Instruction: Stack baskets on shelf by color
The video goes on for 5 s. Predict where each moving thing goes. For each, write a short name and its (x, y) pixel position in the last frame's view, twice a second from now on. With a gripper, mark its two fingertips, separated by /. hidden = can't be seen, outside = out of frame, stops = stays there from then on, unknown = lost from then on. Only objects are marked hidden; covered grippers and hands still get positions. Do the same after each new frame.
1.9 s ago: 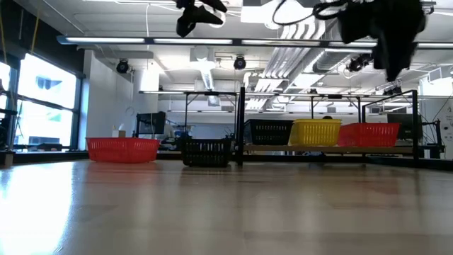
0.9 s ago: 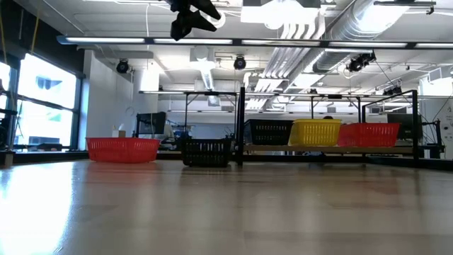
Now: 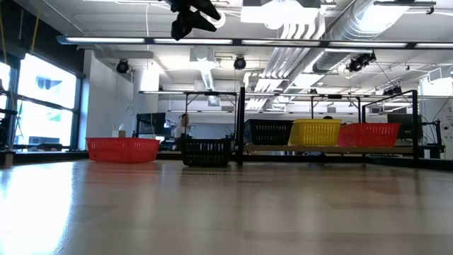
red plastic basket: hidden hidden hidden hidden (353, 58) (352, 75) (360, 93) (364, 106) (365, 112) (366, 115) (369, 119)
robot's right gripper: outside outside outside (401, 37)/(401, 37) (350, 49)/(350, 49) (356, 72)/(356, 72) (367, 93)/(367, 93) (371, 103)/(371, 103) (374, 111)/(374, 111) stops

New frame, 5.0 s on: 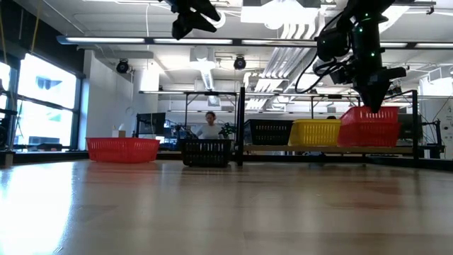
red plastic basket: (369, 119) (369, 132) stops
black plastic basket: (206, 152) (206, 152) (206, 152) (206, 152) (206, 152) (205, 152) (201, 152) (197, 151) (200, 114) (204, 83) (209, 74)
robot's left gripper: (216, 30)/(219, 21) (216, 30)/(219, 22) (198, 54)/(203, 48) (187, 88)/(195, 85) (180, 117)/(188, 116) (177, 137)/(186, 138) (177, 147)/(185, 148) (180, 147)/(180, 147) (182, 107)/(182, 107) (182, 72)/(183, 72) (180, 75)/(181, 74)
robot's right gripper: (375, 112)/(371, 112) (377, 106)/(374, 105) (366, 98)/(367, 99) (341, 87)/(343, 91) (339, 73)/(341, 79) (348, 64)/(349, 70) (352, 52)/(353, 61) (356, 49)/(355, 58) (330, 19)/(322, 28) outside outside

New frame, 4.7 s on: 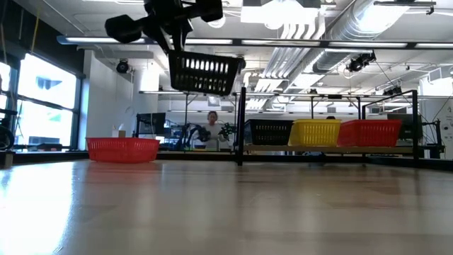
black plastic basket: (205, 73) (213, 74) (221, 75) (230, 79) (243, 92) (256, 106) (292, 100) (299, 77) (284, 72) (274, 83) (270, 105)
robot's left gripper: (180, 71)/(181, 71) (181, 77)/(182, 76) (190, 76)/(190, 76) (200, 73)/(201, 73) (203, 72)/(209, 70) (200, 79)/(212, 73) (200, 77)/(209, 73) (198, 70)/(205, 67) (191, 58)/(198, 54) (186, 50)/(192, 46) (185, 51)/(192, 47)
robot's right gripper: outside (259, 5)/(249, 9) (236, 49)/(229, 49) (237, 74)/(235, 74) (239, 77)/(239, 77) (261, 87)/(261, 87) (295, 82)/(295, 82) (304, 52)/(304, 52) (290, 62)/(290, 62) (288, 77)/(288, 77) (278, 101)/(278, 101)

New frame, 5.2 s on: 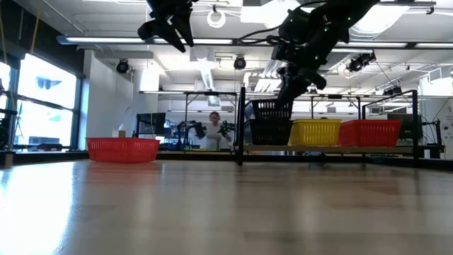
black plastic basket: (269, 113) (269, 117) (269, 122) (270, 127) stops
robot's left gripper: (185, 51)/(192, 47) (185, 52)/(192, 47) (185, 52)/(192, 47) (185, 52)/(192, 47) (164, 55)/(172, 50) (123, 38)/(132, 34) (53, 6)/outside outside outside outside outside
robot's right gripper: (277, 106)/(277, 106) (275, 114)/(275, 114) (276, 114)/(276, 114) (277, 109)/(276, 108) (287, 89)/(288, 90) (288, 75)/(288, 78) (294, 60)/(293, 65) (305, 46)/(303, 53) (309, 42)/(306, 49) (313, 47)/(309, 53) (314, 47)/(310, 53)

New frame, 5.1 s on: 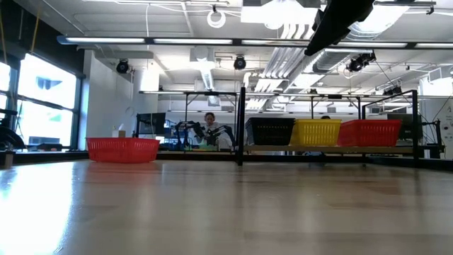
yellow plastic basket: hidden hidden (118, 110) (184, 97) (244, 81) (264, 75) (267, 79) (266, 86) (279, 99) (312, 100) (325, 85)
robot's left gripper: outside outside (9, 118)/(9, 118) (158, 103)/(158, 103) (212, 93)/(212, 93) (234, 88)/(234, 88) (236, 87)/(236, 87) (234, 90)/(238, 88) (230, 96)/(240, 90) (230, 97)/(238, 91) (228, 88)/(235, 83)
robot's right gripper: (314, 47)/(310, 53) (316, 46)/(311, 52) (311, 12)/(302, 21) outside outside (290, 32)/(280, 35) (290, 72)/(282, 73) (282, 74)/(282, 74) (284, 72)/(284, 72) (322, 71)/(322, 71) (340, 55)/(340, 55)

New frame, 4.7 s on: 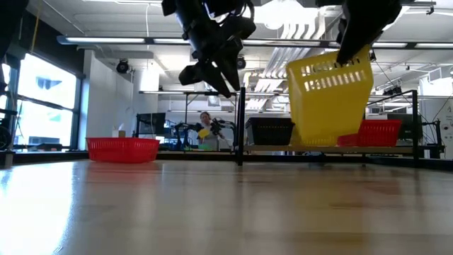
yellow plastic basket: (329, 96) (323, 77) (316, 59) (310, 75) (311, 93) (311, 109) (313, 119) (317, 125) stops
robot's left gripper: (229, 97)/(237, 92) (223, 78)/(230, 73) (214, 71)/(220, 67) (210, 74)/(216, 70) (210, 75)/(216, 71) (209, 75)/(215, 72) (209, 75)/(216, 72) (210, 75)/(216, 71) (202, 79)/(208, 76) (148, 94)/(155, 94) (121, 117)/(129, 119)
robot's right gripper: (339, 65)/(339, 65) (333, 50)/(333, 50) (323, 46)/(323, 46) (316, 71)/(316, 71) (323, 92)/(323, 92) (323, 104)/(323, 104) (324, 113)/(324, 113) (325, 114)/(323, 112) (327, 100)/(326, 98) (328, 90)/(328, 89) (328, 91)/(327, 90)

